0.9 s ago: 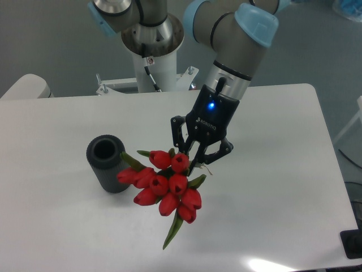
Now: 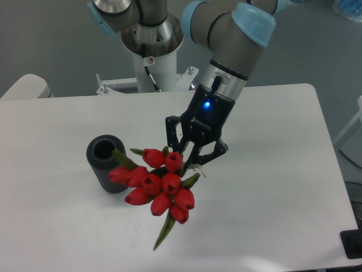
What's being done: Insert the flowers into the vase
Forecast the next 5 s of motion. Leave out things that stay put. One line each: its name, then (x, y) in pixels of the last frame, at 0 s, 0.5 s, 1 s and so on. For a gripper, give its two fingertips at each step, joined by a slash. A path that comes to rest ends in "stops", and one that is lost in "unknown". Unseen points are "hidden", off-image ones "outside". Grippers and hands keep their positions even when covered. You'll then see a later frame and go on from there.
red tulip bouquet: (159, 185) (129, 167) (100, 135) (70, 121) (56, 123) (59, 133) (65, 139) (68, 141) (71, 143) (77, 147) (87, 149)
gripper: (184, 175)/(174, 169) (152, 169)/(142, 161) (122, 150)/(113, 141) (95, 130)/(87, 122) (79, 133)/(73, 125) (83, 140)/(77, 133) (87, 146)/(82, 138) (89, 147)/(85, 140) (91, 149)/(87, 142) (97, 154)/(90, 144) (113, 161)/(95, 136)

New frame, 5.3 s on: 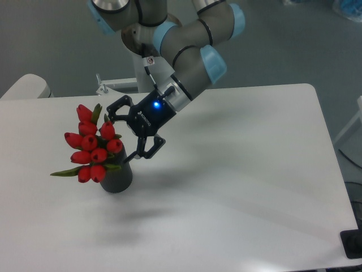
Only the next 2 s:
gripper: (124, 162)/(102, 133) (149, 154)/(124, 129) (179, 155)/(152, 134) (235, 145)/(200, 129) (291, 129)/(253, 120)

